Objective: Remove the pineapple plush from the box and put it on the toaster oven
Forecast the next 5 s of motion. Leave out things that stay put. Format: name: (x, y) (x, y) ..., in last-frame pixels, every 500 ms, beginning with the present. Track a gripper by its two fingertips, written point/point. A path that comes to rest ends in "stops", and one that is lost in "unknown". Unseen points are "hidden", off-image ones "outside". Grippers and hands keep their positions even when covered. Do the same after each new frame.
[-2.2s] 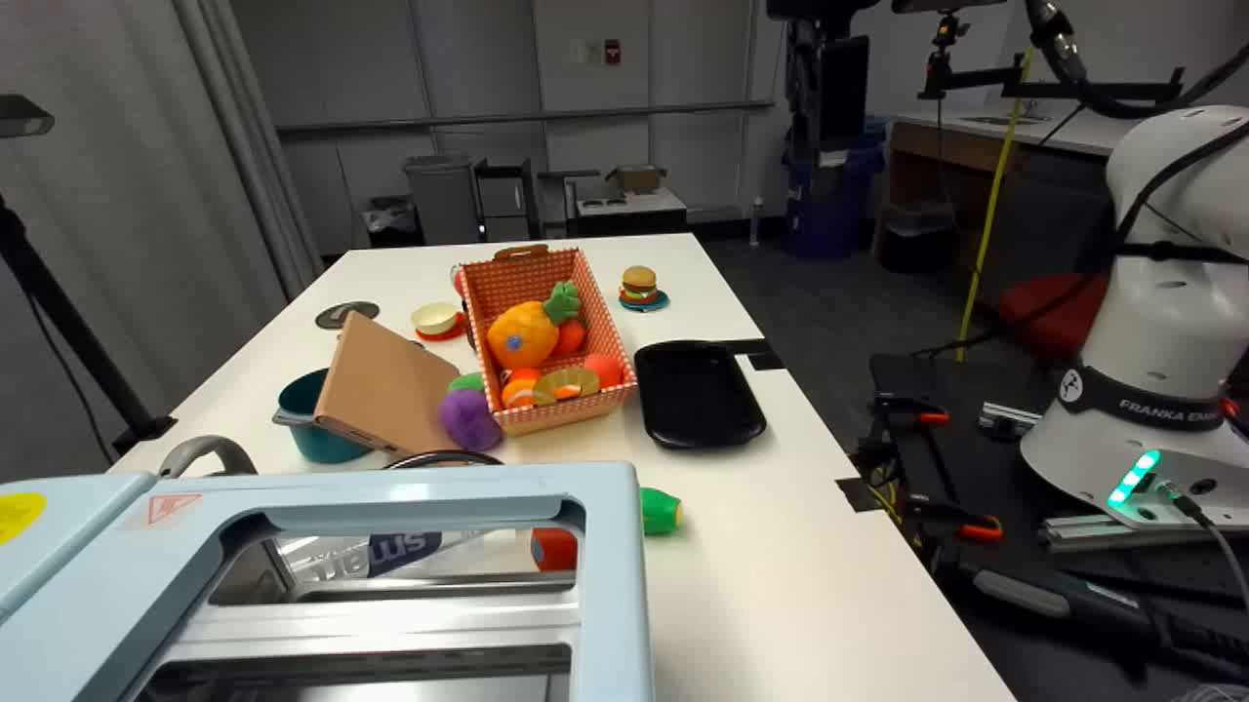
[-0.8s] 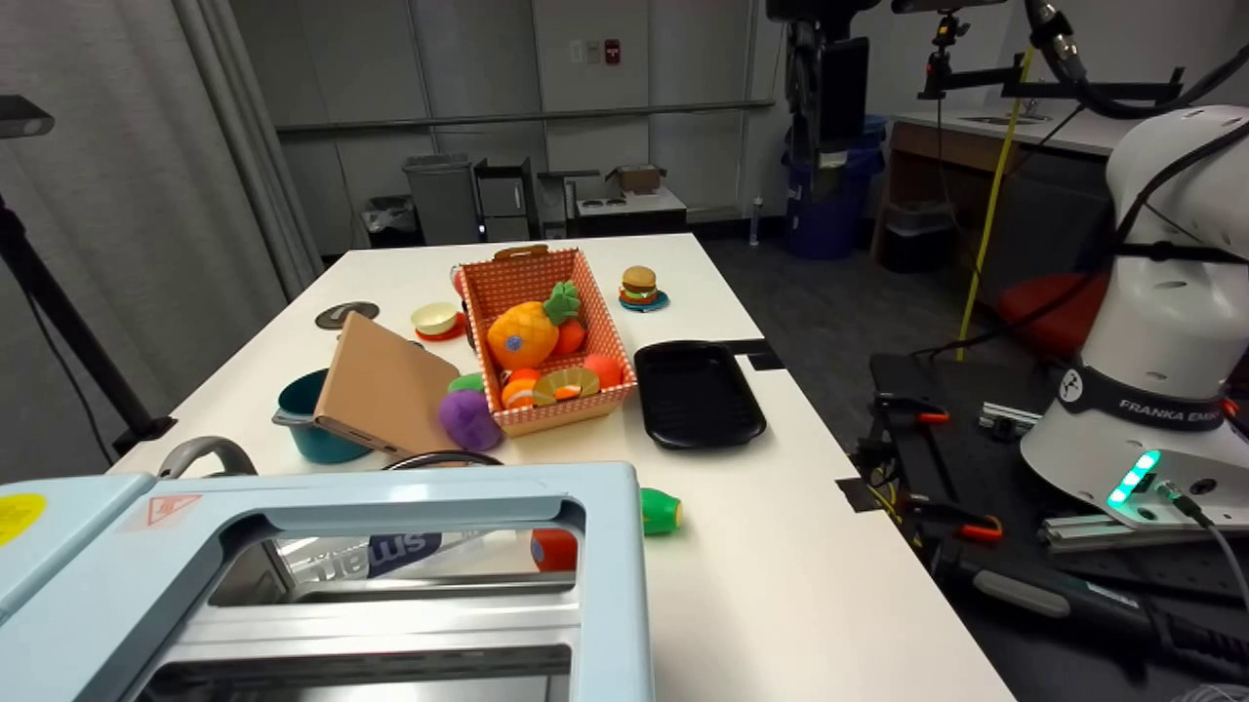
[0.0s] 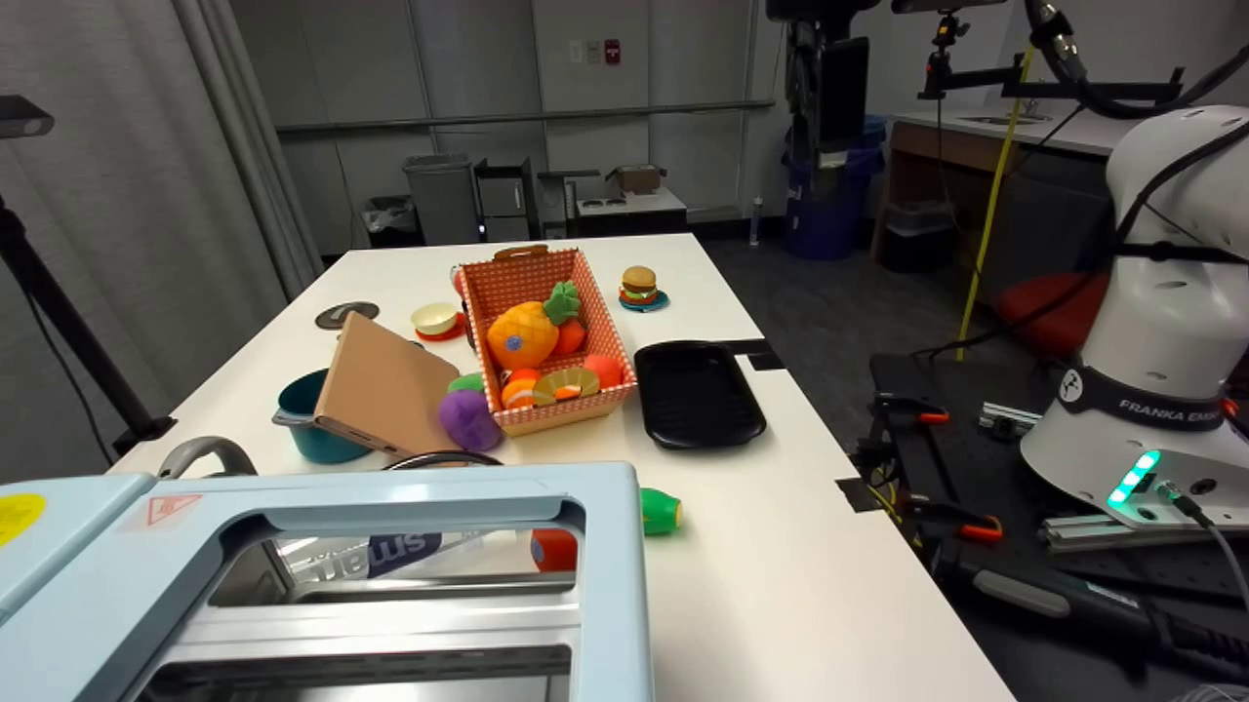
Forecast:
gripper: (804, 156)/(823, 194) (804, 159)/(823, 197) (805, 160)/(821, 199) (794, 159)/(807, 198) (777, 161)/(784, 198) (694, 91)/(679, 112) (639, 76)/(623, 95) (610, 161)/(602, 190) (591, 200)/(583, 231) (572, 242)/(564, 273) (544, 268)/(535, 300)

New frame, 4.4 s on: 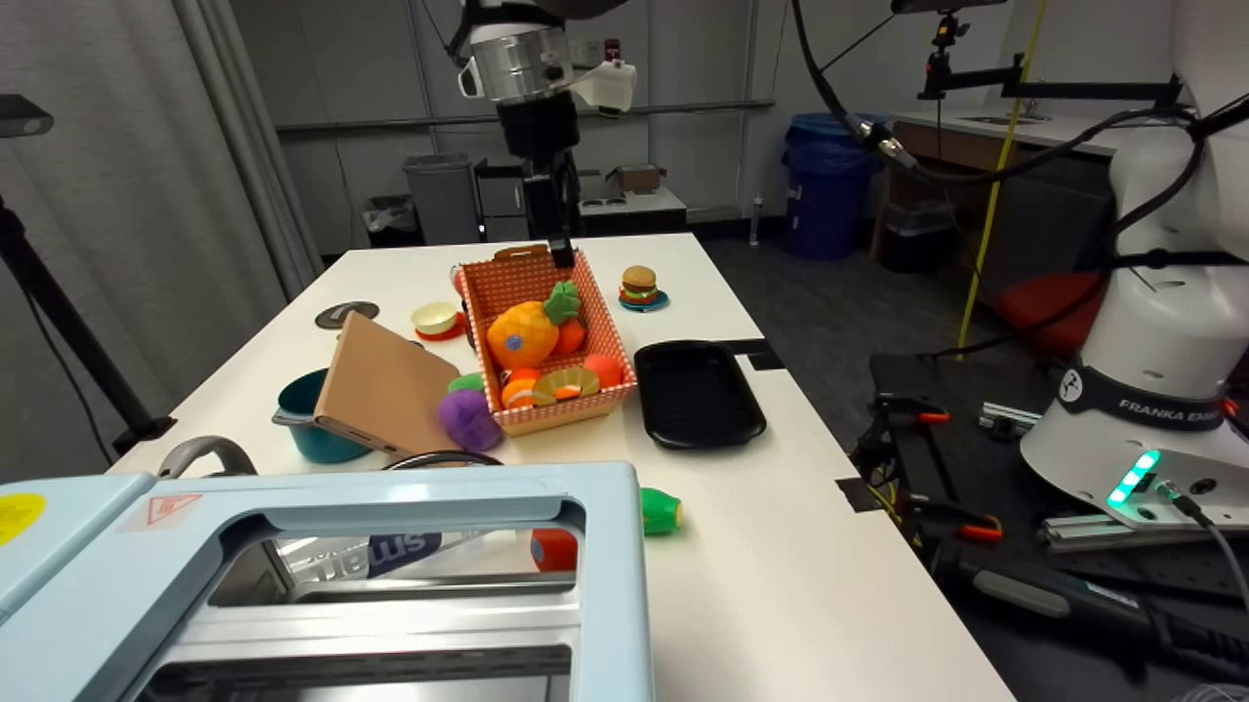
pineapple plush: (531, 330) (531, 330) (531, 330) (531, 330) (532, 332) (532, 333) (524, 313) (512, 276) (512, 239) (489, 213) (452, 198)
gripper: (576, 234)/(567, 265) (550, 265)/(542, 297) (529, 269)/(520, 303) (528, 283)/(518, 318) (532, 306)/(524, 342) (533, 324)/(528, 346) (521, 322)/(519, 331) (507, 274)/(504, 282) (518, 232)/(514, 240) (494, 207)/(492, 216) (460, 188)/(459, 199)

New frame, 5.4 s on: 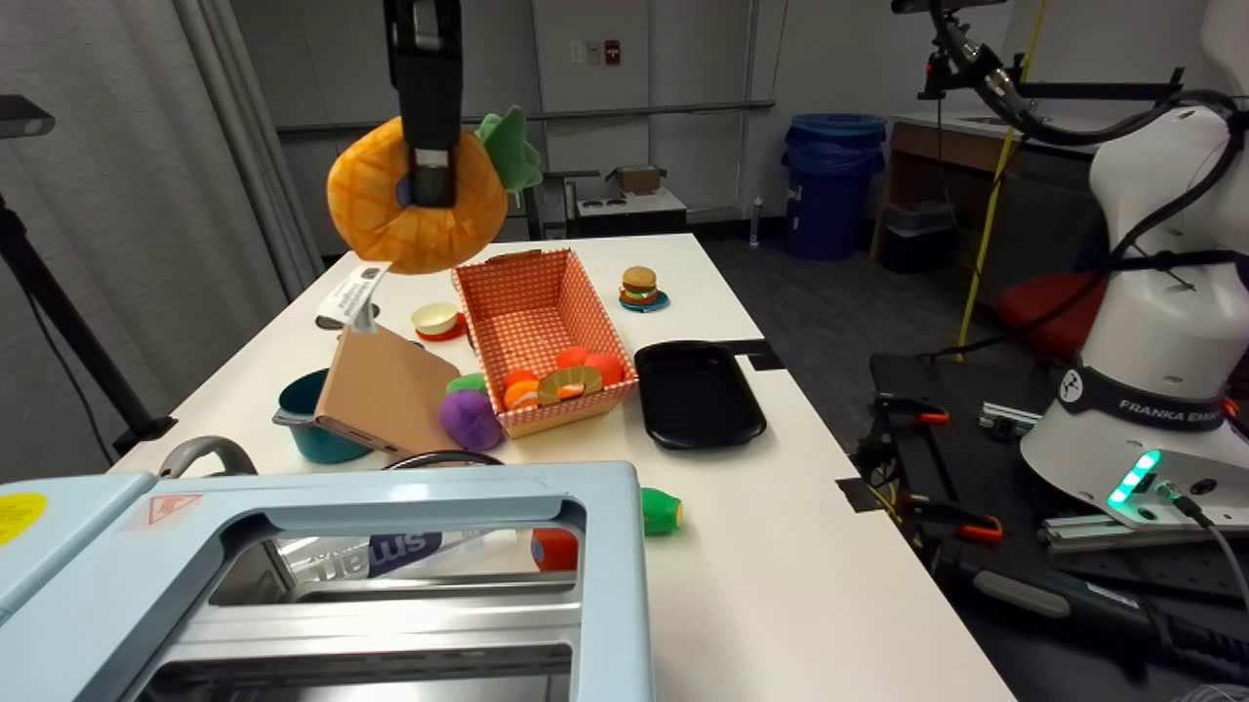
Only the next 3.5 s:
pineapple plush: (424, 191) (397, 204) (386, 230) (372, 261) (402, 300) (434, 364) (507, 534) (507, 534)
gripper: (431, 183)/(433, 197) (407, 195)/(412, 213) (398, 218)/(406, 239) (389, 241)/(404, 268) (421, 252)/(458, 305) (410, 177)/(493, 297) (408, 157)/(481, 273) (413, 152)/(484, 268)

